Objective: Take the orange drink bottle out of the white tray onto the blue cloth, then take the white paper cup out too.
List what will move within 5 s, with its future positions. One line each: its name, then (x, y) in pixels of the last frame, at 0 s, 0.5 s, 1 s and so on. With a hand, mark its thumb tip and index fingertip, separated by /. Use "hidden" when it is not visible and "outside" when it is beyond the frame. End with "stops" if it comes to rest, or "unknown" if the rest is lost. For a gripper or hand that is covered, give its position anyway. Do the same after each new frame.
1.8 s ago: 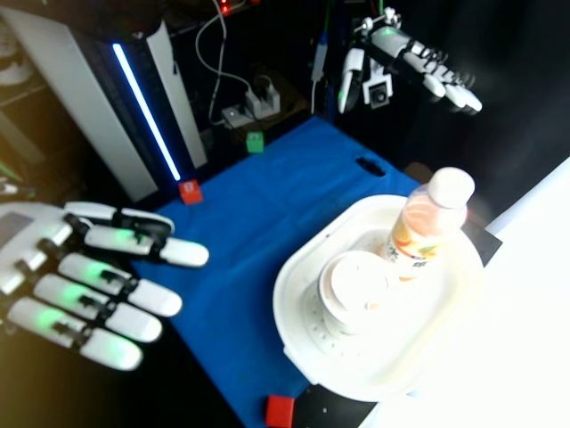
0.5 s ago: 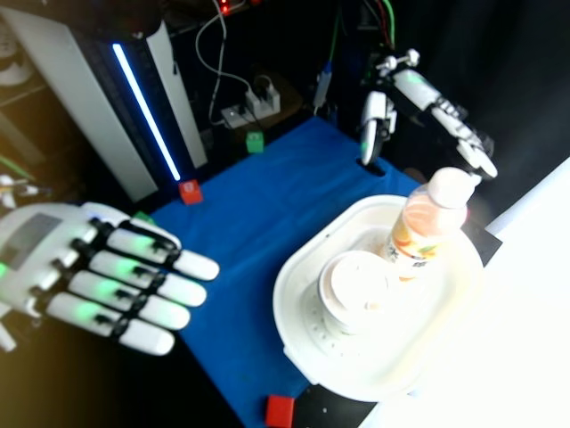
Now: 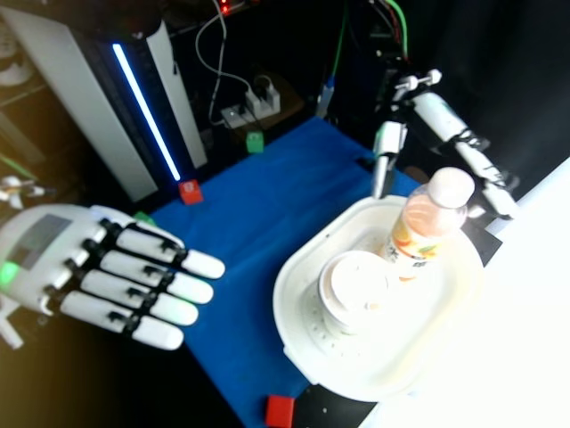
orange drink bottle: (426, 226) (419, 218) (401, 205) (370, 186) (339, 166) (314, 151) stops
left robot hand: (183, 247)/(222, 269) (185, 245)/(225, 267) (185, 245)/(225, 267) (186, 247)/(225, 270) (187, 248)/(225, 273) (187, 250)/(225, 276) (186, 251)/(224, 277) (245, 251)/(300, 272) (304, 251)/(375, 268) (338, 261)/(416, 281) (354, 277)/(434, 307)
right robot hand: (377, 195)/(504, 203) (379, 209)/(484, 215) (363, 202)/(463, 217) (335, 178)/(415, 197) (307, 154)/(366, 177) (285, 136)/(332, 160) (286, 136)/(352, 159) (323, 119)/(397, 139) (359, 102)/(442, 119) (374, 95)/(461, 111) (373, 95)/(463, 111)

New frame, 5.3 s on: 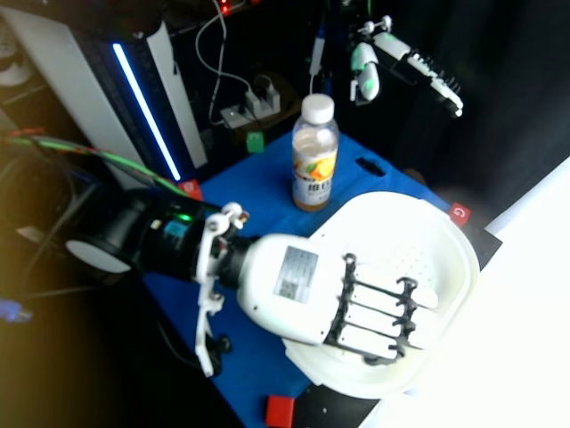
white paper cup with lid: (354, 292) (346, 296) (330, 275) (278, 210) (235, 211) (227, 219) (224, 223) (221, 226) stops
white perforated tray: (375, 294) (368, 293) (363, 288) stops
left robot hand: (356, 273)/(436, 300) (334, 266)/(401, 299) (312, 247)/(384, 272) (263, 169)/(352, 189) (214, 179)/(277, 191) (201, 193)/(266, 214) (192, 177)/(254, 181) (183, 161)/(242, 147) (169, 151)/(207, 114) (145, 149)/(137, 79) (122, 147)/(67, 44)
right robot hand: (371, 96)/(459, 114) (370, 98)/(455, 116) (372, 99)/(454, 117) (372, 99)/(455, 117) (377, 100)/(460, 112) (378, 98)/(464, 106) (378, 98)/(464, 106) (378, 97)/(464, 105) (376, 94)/(466, 100) (371, 86)/(471, 88) (366, 77)/(476, 76)

